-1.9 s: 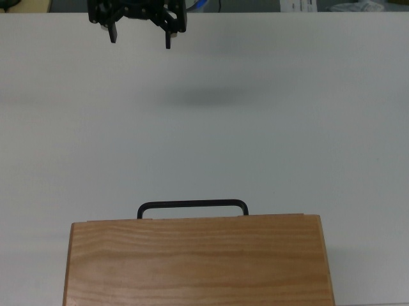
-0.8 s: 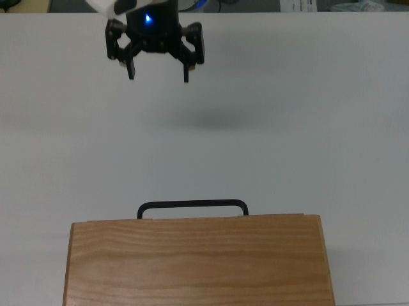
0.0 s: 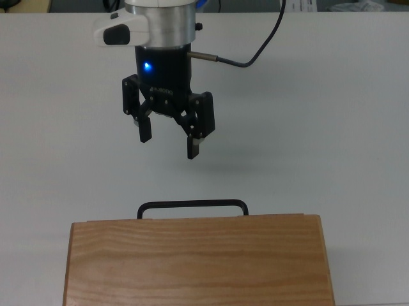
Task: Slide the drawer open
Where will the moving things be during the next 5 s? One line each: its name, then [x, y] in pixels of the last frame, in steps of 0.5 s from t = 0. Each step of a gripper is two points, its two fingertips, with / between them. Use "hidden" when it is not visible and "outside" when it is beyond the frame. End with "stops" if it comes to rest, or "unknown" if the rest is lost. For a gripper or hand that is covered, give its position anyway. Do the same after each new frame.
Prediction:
wooden drawer with black handle: [199, 305] [199, 305] [199, 305] [199, 305] [199, 305] [199, 300] [198, 291] [197, 263] [195, 230] [193, 199] [192, 175]
gripper: [148, 141]/[191, 156] [159, 140]/[179, 165] [176, 148]/[186, 174] [187, 165]/[197, 191] [188, 184]/[196, 206] [187, 202]/[191, 212] [187, 204]/[189, 210] [187, 174]/[189, 180] [185, 144]/[187, 150] [182, 118]/[185, 123] [182, 98]/[184, 103]

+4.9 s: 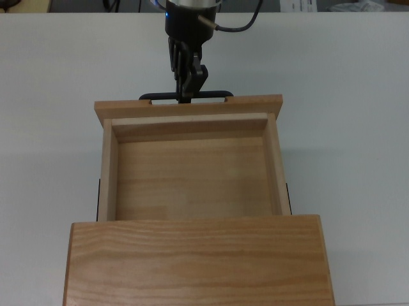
wooden drawer with black handle: [192, 177] [192, 167] [192, 157] [193, 151] stops
gripper: [182, 100]/[185, 105] [181, 92]/[184, 97] [182, 80]/[185, 86] [185, 75]/[188, 80] [180, 59]/[192, 78] [171, 44]/[198, 68] [165, 19]/[211, 30] [162, 19]/[210, 22] stops

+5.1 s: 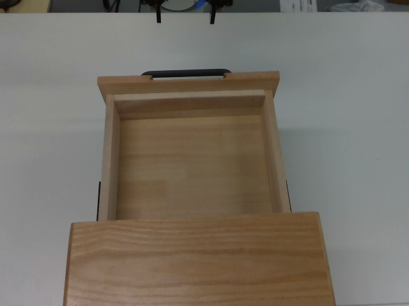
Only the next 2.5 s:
gripper: [161, 19]/[210, 21] [161, 18]/[210, 19] [161, 15]/[210, 16] [167, 13]/[216, 14] [168, 13]/[217, 13] unknown

